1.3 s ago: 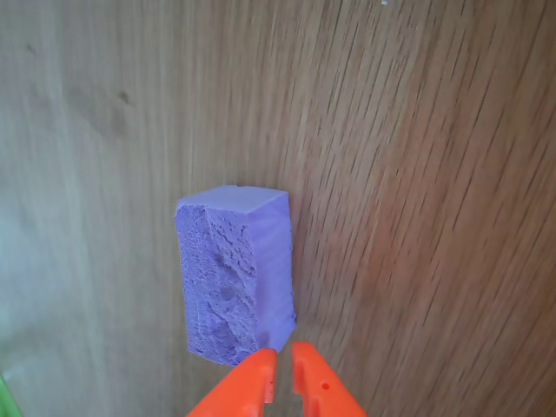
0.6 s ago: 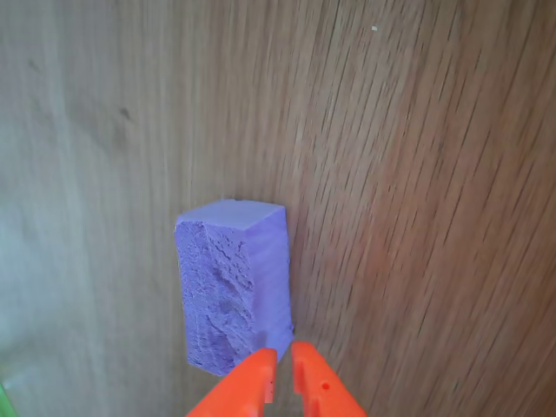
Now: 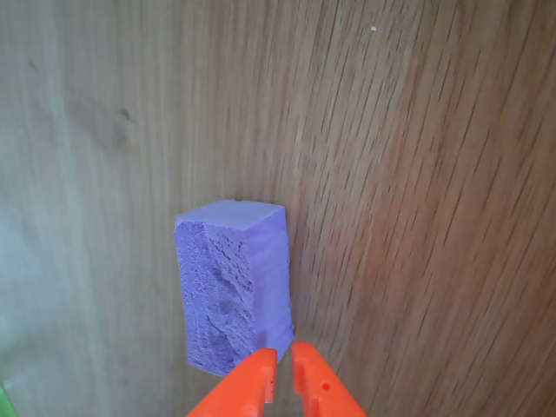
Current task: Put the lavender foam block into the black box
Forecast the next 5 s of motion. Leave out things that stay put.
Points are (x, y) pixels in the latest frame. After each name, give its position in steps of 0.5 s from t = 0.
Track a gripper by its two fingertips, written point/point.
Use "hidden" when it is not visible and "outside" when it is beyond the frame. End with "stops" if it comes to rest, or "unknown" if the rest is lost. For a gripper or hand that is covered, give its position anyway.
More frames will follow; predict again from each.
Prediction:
orange gripper: (269, 350)/(300, 343) (270, 350)/(300, 343) (270, 350)/(300, 343) (270, 350)/(300, 343) (270, 351)/(300, 344) (270, 351)/(301, 344) (271, 351)/(301, 344) (271, 350)/(301, 343) (270, 350)/(300, 344) (264, 350)/(299, 345) (253, 349)/(299, 345)

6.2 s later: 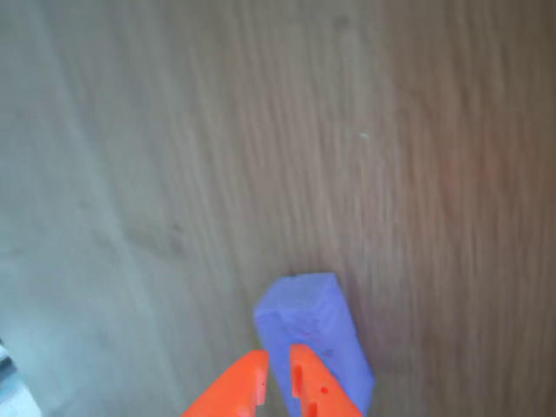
orange gripper: (261, 352)/(298, 346) (242, 348)/(299, 345) (233, 345)/(298, 344) (226, 344)/(298, 343) (199, 343)/(298, 342) (173, 341)/(297, 342) (160, 341)/(297, 341) (149, 341)/(297, 340) (139, 341)/(296, 339) (135, 342)/(297, 339) (132, 344)/(299, 340)

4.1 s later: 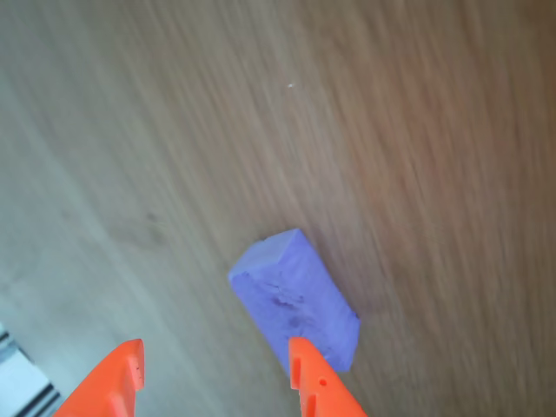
orange gripper: (137, 341)/(296, 339) (134, 342)/(298, 339) (129, 344)/(299, 340) (116, 346)/(298, 339) (102, 347)/(297, 339) (111, 346)/(298, 339) (153, 342)/(298, 340) (199, 341)/(299, 341) (235, 343)/(300, 341) (252, 346)/(300, 342) (269, 350)/(300, 343)

